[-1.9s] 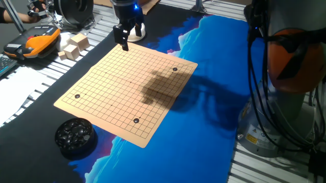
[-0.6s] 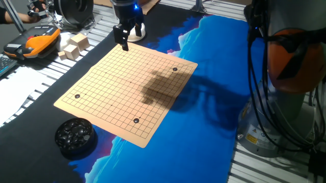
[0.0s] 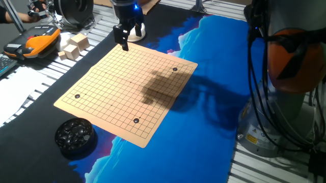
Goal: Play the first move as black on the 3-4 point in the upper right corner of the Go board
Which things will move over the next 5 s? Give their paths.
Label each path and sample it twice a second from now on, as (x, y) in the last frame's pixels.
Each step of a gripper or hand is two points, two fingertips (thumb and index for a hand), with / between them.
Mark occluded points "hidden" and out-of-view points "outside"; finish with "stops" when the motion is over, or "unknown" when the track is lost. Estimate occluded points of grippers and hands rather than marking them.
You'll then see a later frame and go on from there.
gripper: (126, 50)/(138, 37) (126, 50)/(138, 37) (129, 50)/(137, 40) (131, 48)/(135, 44) (133, 46)/(133, 46) (133, 46)/(133, 46) (133, 46)/(133, 46) (125, 47)/(125, 47) (115, 56)/(115, 56) (113, 71)/(113, 71) (104, 80)/(104, 80)

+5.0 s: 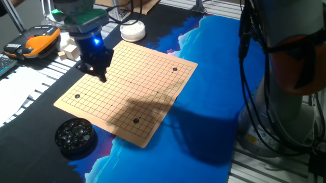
gripper: (104, 80)/(104, 80) (103, 81)/(103, 81) (92, 87)/(92, 87) (78, 103)/(81, 102) (70, 112)/(73, 111) (69, 114)/(69, 114) (69, 114)/(69, 114) (65, 120)/(68, 119) (62, 127)/(65, 126) (64, 131)/(69, 129) (65, 135)/(74, 131)

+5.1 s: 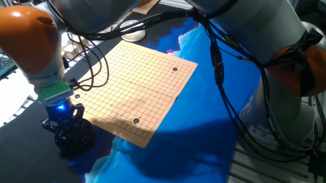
black Go stone: (72, 134) (72, 135) (72, 133) (71, 127) (71, 117) (76, 103) (84, 94) (84, 94) (84, 94) (84, 91) (86, 83)
gripper: (65, 135)/(74, 131) (68, 136)/(73, 134) (69, 136)/(71, 135) (69, 129)/(70, 128) (69, 119)/(70, 119) (72, 106)/(73, 105) (80, 92)/(81, 91) (82, 90)/(83, 90) (81, 90)/(82, 90) (82, 90)/(83, 90) (81, 83)/(81, 82)

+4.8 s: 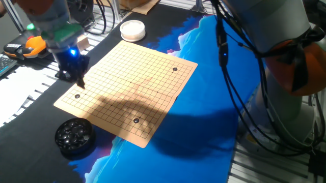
black Go stone: (84, 88) (90, 76) (95, 68) (98, 66) (98, 66) (97, 61) (99, 49) (102, 42) (103, 40) stops
gripper: (81, 86)/(82, 85) (85, 72)/(85, 71) (94, 64)/(95, 64) (95, 63)/(96, 62) (96, 63)/(96, 62) (95, 59)/(96, 58) (95, 48)/(96, 48) (101, 39)/(102, 39) stops

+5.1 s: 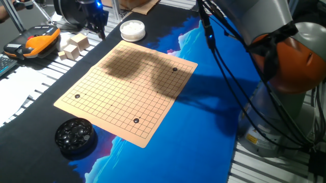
black Go stone: (104, 39) (105, 31) (110, 30) (113, 35) (115, 37) (115, 37) (115, 37) (115, 37) (118, 36) (122, 36) (122, 38)
human hand: (24, 5)/(30, 1) outside outside (30, 4)/(35, 1) (31, 6)/(37, 2) (28, 6)/(33, 2) (27, 7)/(32, 2) (26, 7)/(31, 2) (28, 8)/(33, 3) (31, 8)/(37, 3) (32, 9)/(38, 4)
gripper: (102, 37)/(103, 36) (104, 28)/(105, 27) (107, 28)/(108, 28) (111, 34)/(111, 33) (113, 36)/(113, 35) (113, 36)/(113, 36) (113, 36)/(114, 36) (113, 36)/(114, 35) (117, 35)/(117, 34) (120, 35)/(120, 35) (121, 38)/(121, 37)

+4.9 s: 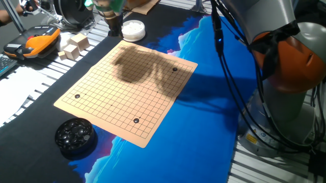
black Go stone: (122, 38) (123, 40) (123, 41) (123, 41) (124, 42) (125, 43) (126, 46) (126, 48) stops
human hand: (32, 9)/(38, 4) (32, 9)/(38, 4) (19, 5)/(24, 1) (19, 5)/(24, 1) (22, 6)/(27, 2) (24, 8)/(30, 3) (26, 9)/(32, 4) (27, 10)/(33, 4) (28, 11)/(34, 5) stops
gripper: (120, 37)/(121, 36) (121, 39)/(121, 39) (121, 39)/(122, 39) (121, 39)/(122, 39) (121, 39)/(122, 39) (123, 42)/(123, 41) (124, 46)/(124, 45) (124, 48)/(125, 47) stops

